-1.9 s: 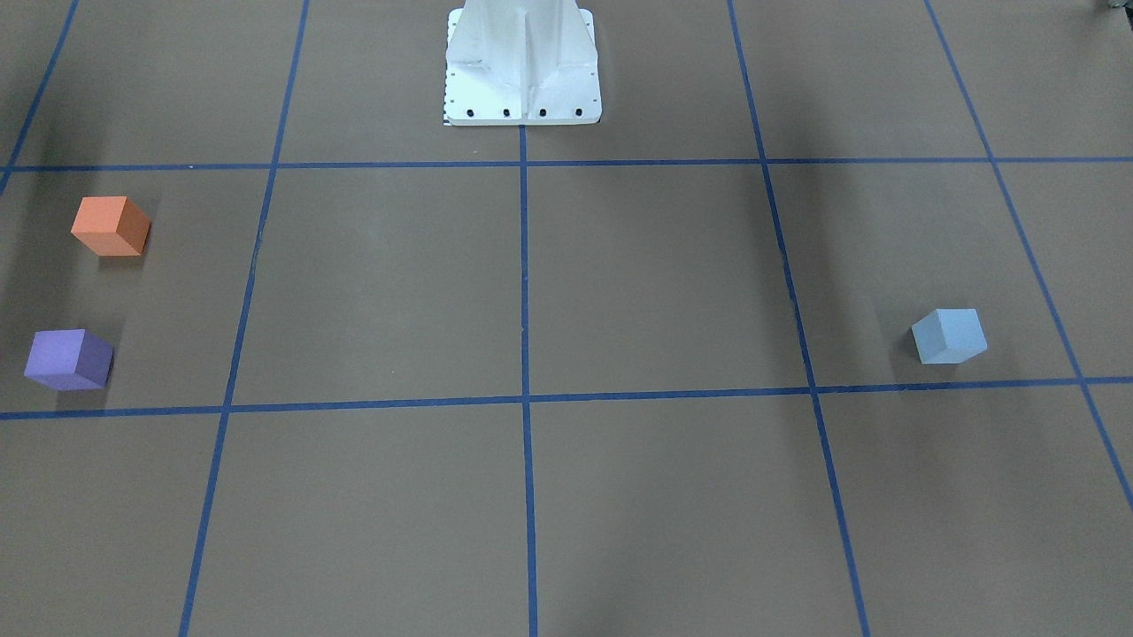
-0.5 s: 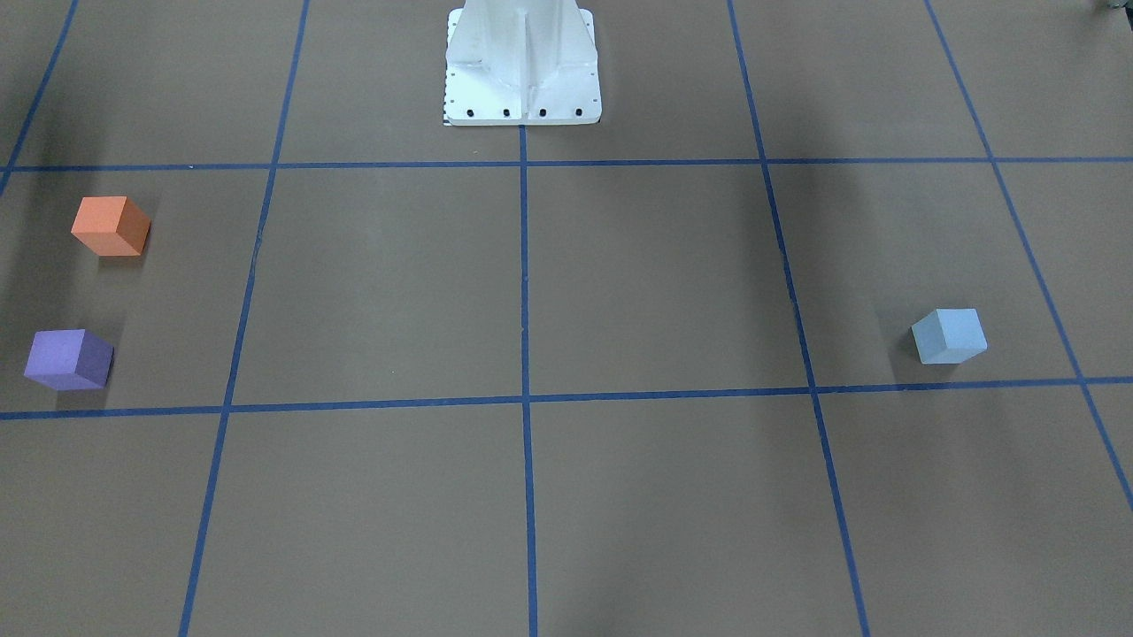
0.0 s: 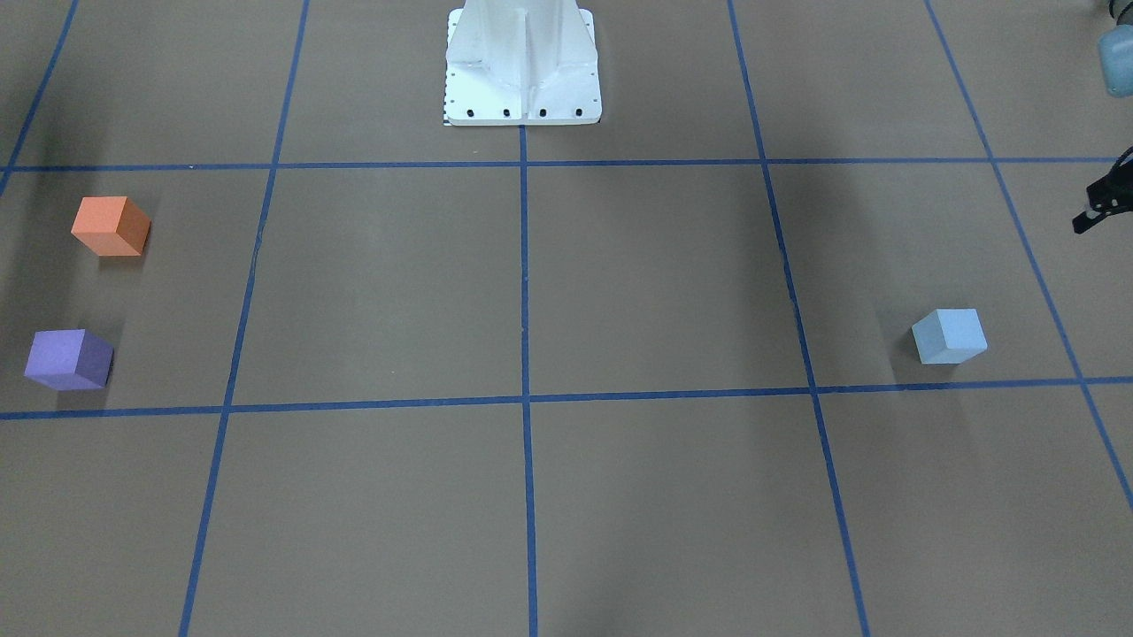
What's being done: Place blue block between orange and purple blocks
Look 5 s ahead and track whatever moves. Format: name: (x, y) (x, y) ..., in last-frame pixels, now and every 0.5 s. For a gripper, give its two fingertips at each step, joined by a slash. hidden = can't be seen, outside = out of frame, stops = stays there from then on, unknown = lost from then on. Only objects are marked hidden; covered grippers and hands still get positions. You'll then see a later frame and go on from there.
light blue block: (949, 336) (949, 336) (949, 336) (949, 336) (949, 336) (892, 341) (803, 348) (676, 309) (546, 259) (539, 270) (535, 276)
robot's left gripper: outside/(1077, 229) (1053, 279)/(993, 269) (1006, 317)/(946, 311) (979, 326)/(919, 320) (967, 328)/(911, 323) (933, 346)/(898, 342) (838, 347)/(803, 344) (643, 289)/(608, 287) (550, 242)/(516, 240) (553, 258)/(505, 256) (569, 264)/(506, 262)

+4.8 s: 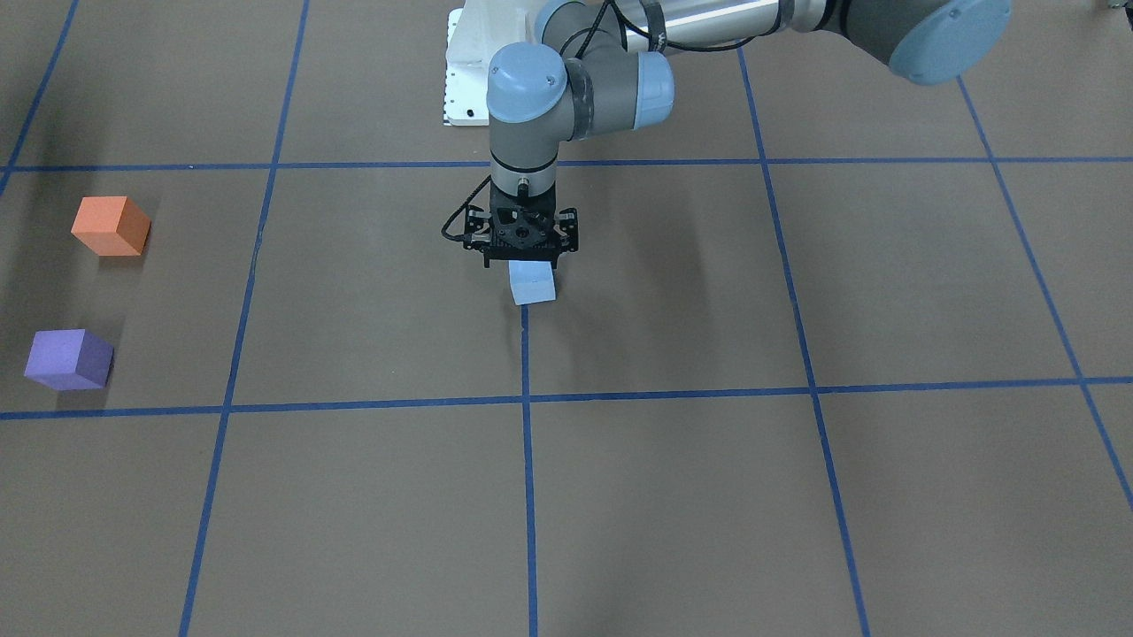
light blue block: (535, 276) (535, 276) (535, 276) (535, 276) (535, 276) (535, 276) (535, 276) (535, 276) (480, 274) (419, 272) (330, 273)
robot's left gripper: (551, 260)/(492, 258) (649, 250)/(578, 245) (917, 241)/(837, 224) outside/(1121, 208) outside outside outside outside outside outside outside
robot's right gripper: outside outside outside (213, 206)/(141, 225) (421, 207)/(349, 217) (532, 239)/(467, 247) (565, 262)/(503, 268) (560, 275)/(501, 279) (551, 283)/(513, 286) (500, 283)/(460, 288) (330, 261)/(284, 269)

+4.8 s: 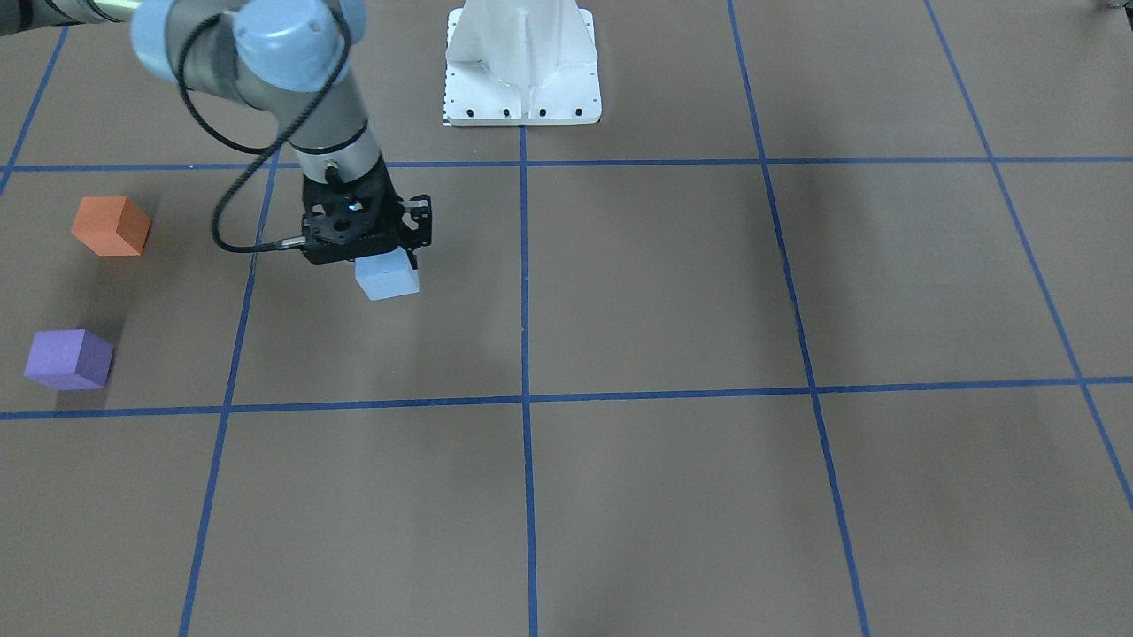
light blue block: (386, 271) (263, 275) (140, 280) (56, 284) (73, 288) (88, 292) stops
robot's right gripper: (415, 268)/(372, 275) (220, 262)/(171, 272) (103, 264)/(57, 272) (85, 289)/(47, 292) (115, 297)/(77, 298) (124, 290)/(62, 293) (59, 271)/outside outside outside stops

